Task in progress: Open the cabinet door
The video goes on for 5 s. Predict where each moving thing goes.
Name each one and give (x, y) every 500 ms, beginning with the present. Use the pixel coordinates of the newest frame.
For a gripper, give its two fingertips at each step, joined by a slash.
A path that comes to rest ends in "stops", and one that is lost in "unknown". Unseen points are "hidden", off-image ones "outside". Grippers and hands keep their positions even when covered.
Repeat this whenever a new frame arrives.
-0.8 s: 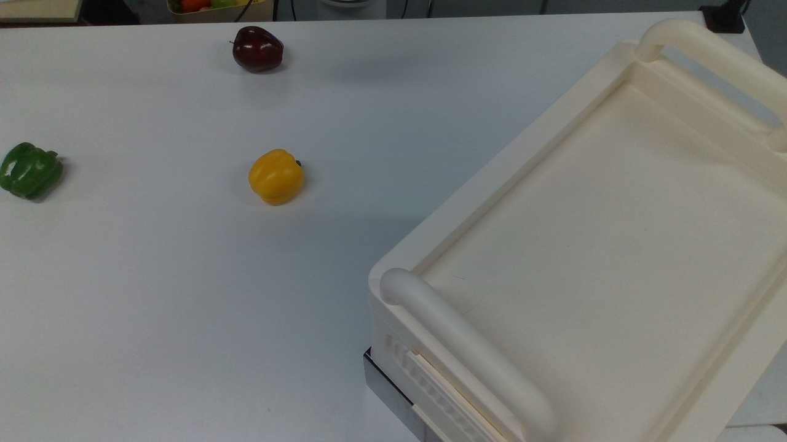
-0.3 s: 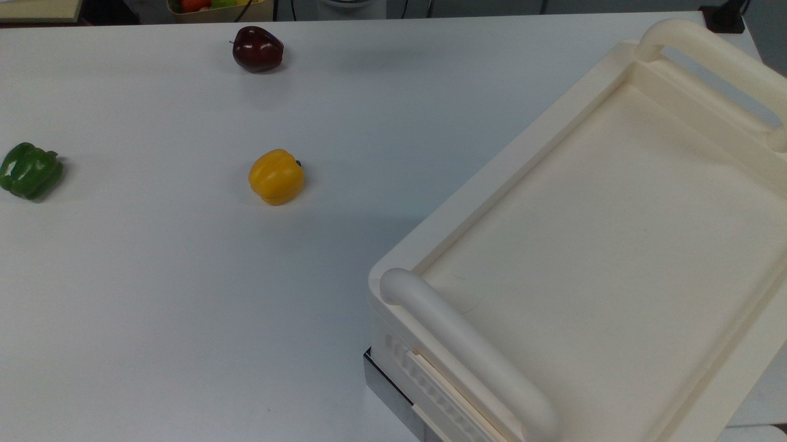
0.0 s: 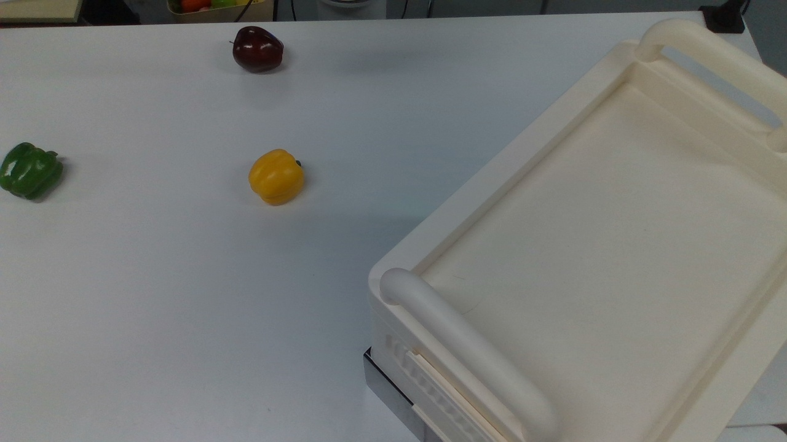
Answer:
gripper: outside outside (314, 28)/(381, 9) (376, 46)/(438, 23) (442, 84)/(497, 60) (489, 131)/(537, 108) (520, 148)/(540, 138) (526, 154)/(539, 148) (516, 154)/(540, 142) (519, 137)/(541, 124) (522, 136)/(544, 123)

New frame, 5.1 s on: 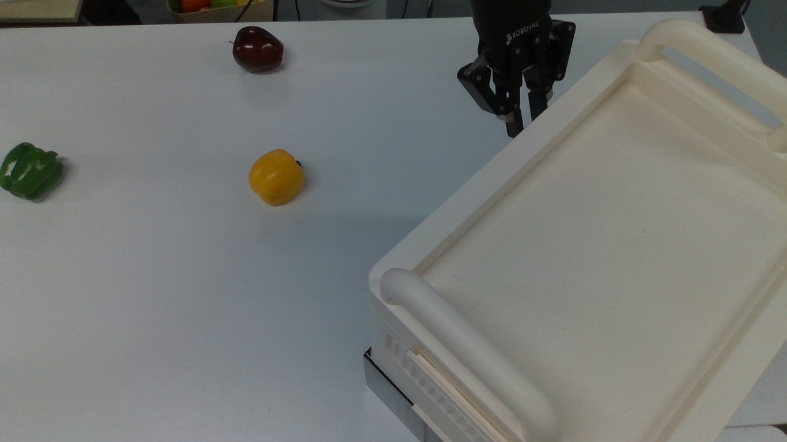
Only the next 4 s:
white cabinet door with copper handle: hidden hidden hidden (496, 172) (462, 152) (410, 146) (387, 148) (371, 151) (365, 152)
gripper: (522, 138)/(545, 125) (537, 151)/(559, 138) (547, 147)/(556, 142) (531, 134)/(540, 129) (469, 105)/(478, 100) (319, 67)/(366, 51) (234, 36)/(305, 33) outside outside

